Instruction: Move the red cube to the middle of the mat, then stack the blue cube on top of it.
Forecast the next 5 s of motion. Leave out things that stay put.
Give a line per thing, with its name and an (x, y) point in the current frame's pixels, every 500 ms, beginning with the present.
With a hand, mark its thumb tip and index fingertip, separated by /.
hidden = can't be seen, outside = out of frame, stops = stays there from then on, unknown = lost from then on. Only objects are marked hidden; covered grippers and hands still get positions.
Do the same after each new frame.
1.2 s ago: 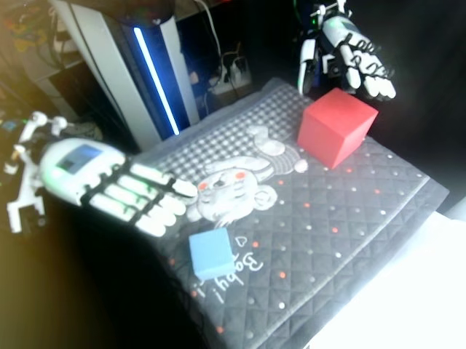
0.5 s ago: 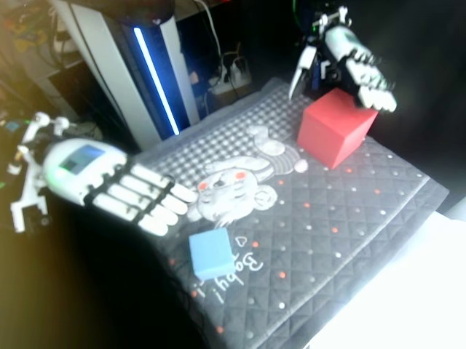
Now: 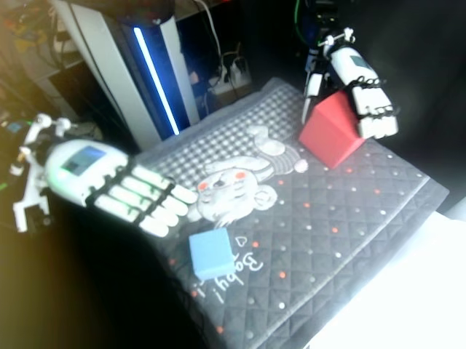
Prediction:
red cube: (336, 129) (316, 124) (296, 135) (277, 161) stops
light blue cube: (212, 254) (212, 254) (212, 254) (212, 254) (212, 254) (212, 254) (210, 251) (208, 229) (230, 179) (253, 128) (261, 125)
left robot hand: (153, 185)/(196, 198) (154, 185)/(196, 197) (153, 186)/(195, 200) (153, 185)/(196, 198) (177, 201)/(217, 221) (198, 217)/(238, 244) (204, 227)/(249, 257) (202, 207)/(234, 217) (219, 158)/(254, 162) (237, 109)/(273, 108) (254, 108)/(287, 109)
right robot hand: (303, 123)/(366, 137) (287, 112)/(335, 133) (271, 102)/(308, 142) (248, 140)/(295, 174) (266, 111)/(328, 122) (281, 87)/(354, 79) (282, 85)/(356, 74) (289, 86)/(362, 73) (300, 87)/(382, 80) (312, 87)/(403, 87) (315, 90)/(403, 91)

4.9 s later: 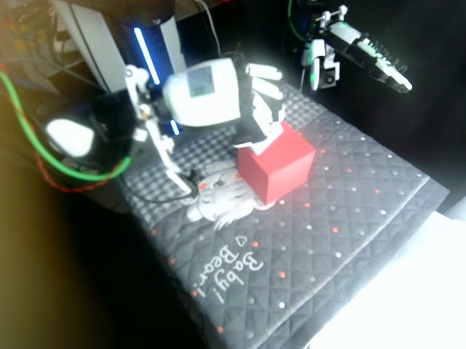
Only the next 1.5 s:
left robot hand: (251, 109)/(281, 111) (265, 106)/(312, 104) (231, 100)/(282, 90) (164, 120)/(216, 119)
right robot hand: (314, 89)/(403, 91) (319, 90)/(405, 90) (316, 90)/(400, 90) (309, 77)/(406, 73)

